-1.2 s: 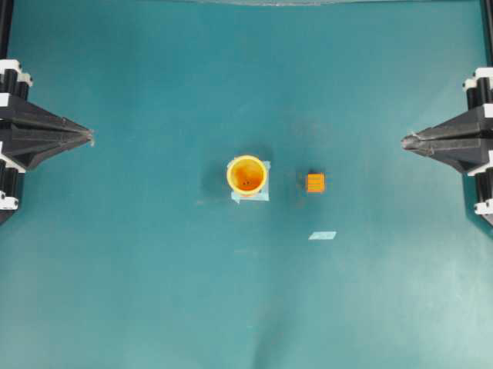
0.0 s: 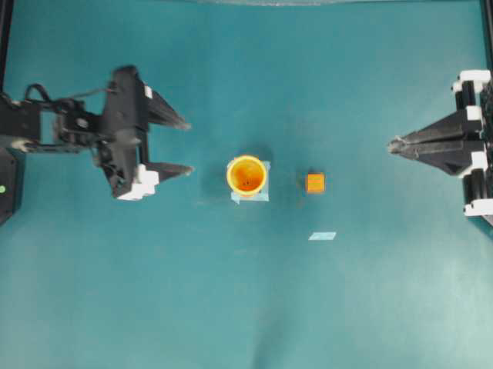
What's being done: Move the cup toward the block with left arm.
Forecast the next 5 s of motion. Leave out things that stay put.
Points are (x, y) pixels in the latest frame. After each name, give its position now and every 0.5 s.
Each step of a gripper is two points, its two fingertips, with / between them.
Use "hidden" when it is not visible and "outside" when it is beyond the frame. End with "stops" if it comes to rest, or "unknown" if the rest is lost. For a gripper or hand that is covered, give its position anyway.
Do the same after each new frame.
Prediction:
orange cup: (247, 176) (247, 176) (247, 175) (249, 173) (259, 171) (286, 170) (317, 155) (324, 154) (327, 157) stops
robot's left gripper: (188, 123)/(192, 173) (210, 143)/(213, 191) (235, 158)/(236, 205) (253, 155)/(256, 200) (258, 159)/(261, 193) (297, 157)/(298, 196) (325, 140)/(328, 178) (332, 145)/(335, 182) stops

